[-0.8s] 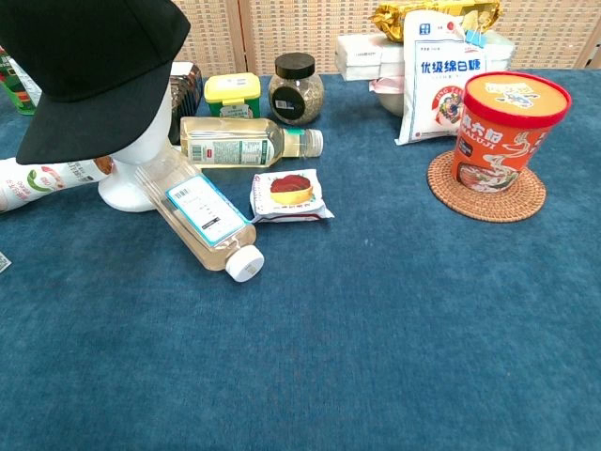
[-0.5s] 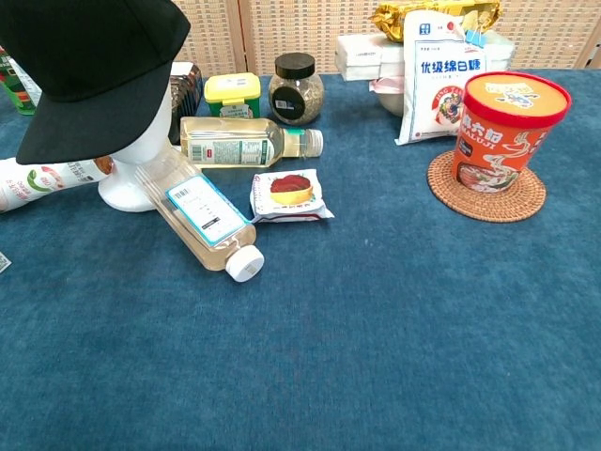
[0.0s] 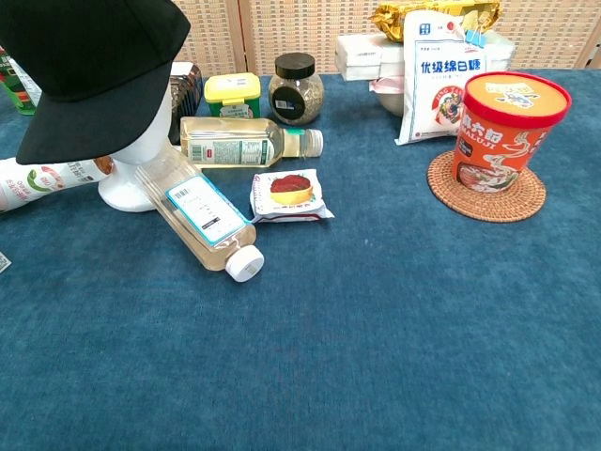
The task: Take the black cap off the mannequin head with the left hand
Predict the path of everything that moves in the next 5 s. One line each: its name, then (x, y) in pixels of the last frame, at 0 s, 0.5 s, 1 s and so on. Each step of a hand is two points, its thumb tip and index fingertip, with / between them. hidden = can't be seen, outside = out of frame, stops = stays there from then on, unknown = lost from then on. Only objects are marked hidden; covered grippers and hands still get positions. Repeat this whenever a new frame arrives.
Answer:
black baseball cap: (92, 66) (92, 66) (92, 66) (92, 66) (93, 64) (92, 52) (79, 25) (68, 4) (61, 0) hidden hidden
white mannequin head: (113, 101) (113, 101) (113, 101) (113, 101) (113, 101) (113, 101) (113, 100) (108, 100) (86, 98) (94, 97) (96, 97)
white-labelled tea bottle: (42, 177) (42, 177) (42, 177) (42, 177) (42, 177) (42, 177) (42, 176) (42, 176) (28, 184) (15, 218) (16, 217)
black robot hand: outside outside (19, 181)/(0, 99) (33, 177)/(5, 90) (47, 161)/(15, 72) (41, 129)/(23, 52) (12, 90)/(9, 21) outside outside outside outside

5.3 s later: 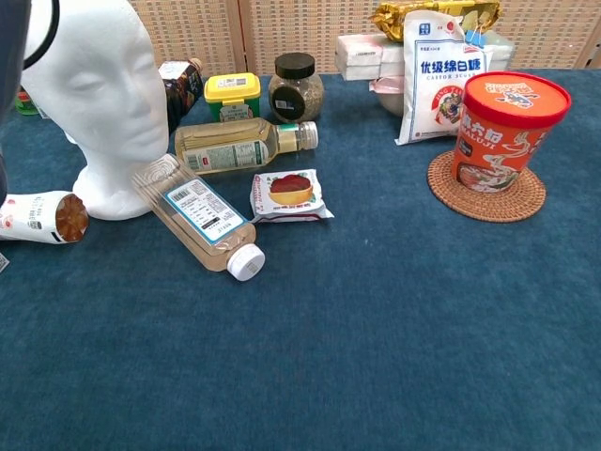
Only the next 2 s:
black baseball cap: hidden (280, 0) (346, 100) (419, 130) (435, 139)

